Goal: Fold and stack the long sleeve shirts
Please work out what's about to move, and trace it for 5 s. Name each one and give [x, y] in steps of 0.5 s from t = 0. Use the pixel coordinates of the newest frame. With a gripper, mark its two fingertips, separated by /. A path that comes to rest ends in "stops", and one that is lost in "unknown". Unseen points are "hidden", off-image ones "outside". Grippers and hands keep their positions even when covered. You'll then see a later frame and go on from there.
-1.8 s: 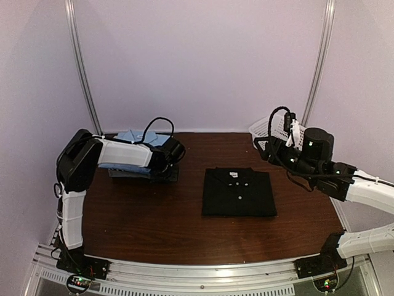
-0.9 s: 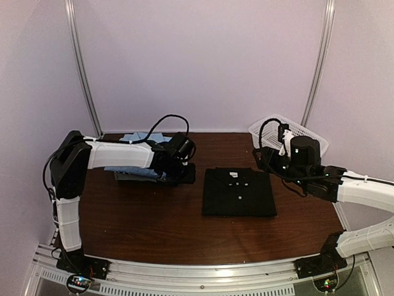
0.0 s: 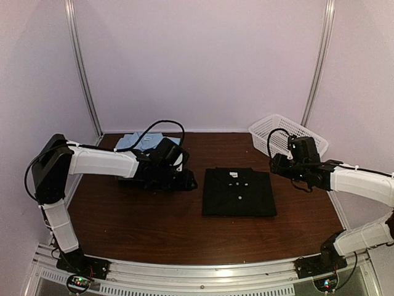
folded black button shirt: [238, 192] [238, 192] [238, 192] [238, 193] [238, 193] [232, 190] [200, 171] [169, 153] [148, 148] [142, 151] [142, 153]
left gripper: [195, 181]/[196, 187] [200, 188]/[202, 194] [209, 181]/[209, 188] [211, 181]/[211, 186] [212, 181]/[212, 184] [206, 174]/[206, 178] [177, 154]/[177, 157] [147, 133]/[147, 137] [127, 128]/[127, 132] [122, 135]/[122, 139] [115, 133]/[116, 141]
right gripper: [271, 162]/[272, 171] [268, 171]/[270, 178] [264, 181]/[265, 187] [263, 182]/[264, 187] [263, 183]/[264, 187] [259, 176]/[259, 180] [228, 160]/[228, 164] [197, 144]/[197, 147] [176, 139]/[176, 143] [171, 142]/[171, 145] [177, 146]/[179, 150]

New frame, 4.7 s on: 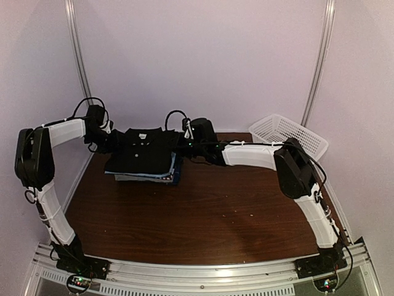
stack of folded shirts: [145, 158] [145, 158] [145, 158] [145, 158] [145, 158] [145, 158] [142, 159] [128, 160] [112, 162] [109, 163] [105, 164]
folded black button shirt: [141, 152] [143, 153] [143, 154] [143, 154] [143, 154] [143, 154] [140, 154] [126, 155] [110, 158] [107, 159] [103, 160]
left gripper: [122, 139]/[122, 143] [110, 129]/[112, 140] [138, 127]/[141, 139] [177, 129]/[180, 141] [205, 140]/[206, 153] [208, 150]/[206, 163] [200, 149]/[199, 162] [185, 148]/[184, 161] [168, 150]/[168, 163] [164, 151]/[164, 164] [159, 152]/[159, 166]
right gripper: [171, 143]/[171, 147] [182, 147]/[185, 153] [201, 142]/[206, 152] [220, 136]/[228, 152] [232, 130]/[240, 148] [240, 132]/[247, 149] [242, 135]/[250, 153] [238, 137]/[247, 154] [234, 140]/[242, 156] [232, 141]/[241, 156] [231, 142]/[239, 157]

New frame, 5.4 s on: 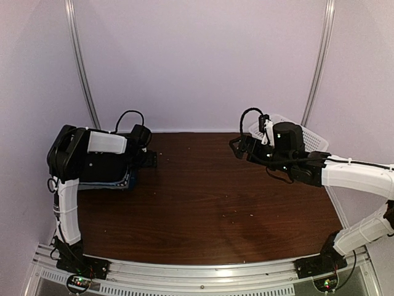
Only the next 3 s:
left gripper: [156, 153]/[156, 166] [162, 147]/[163, 161] [167, 131]/[170, 142] [156, 128]/[162, 136] [143, 129]/[151, 136] stops
right gripper: [230, 142]/[238, 158] [229, 143]/[238, 158] [236, 138]/[244, 155] [250, 132]/[257, 151] [264, 127]/[270, 148] [267, 129]/[273, 149] [267, 129]/[273, 150]

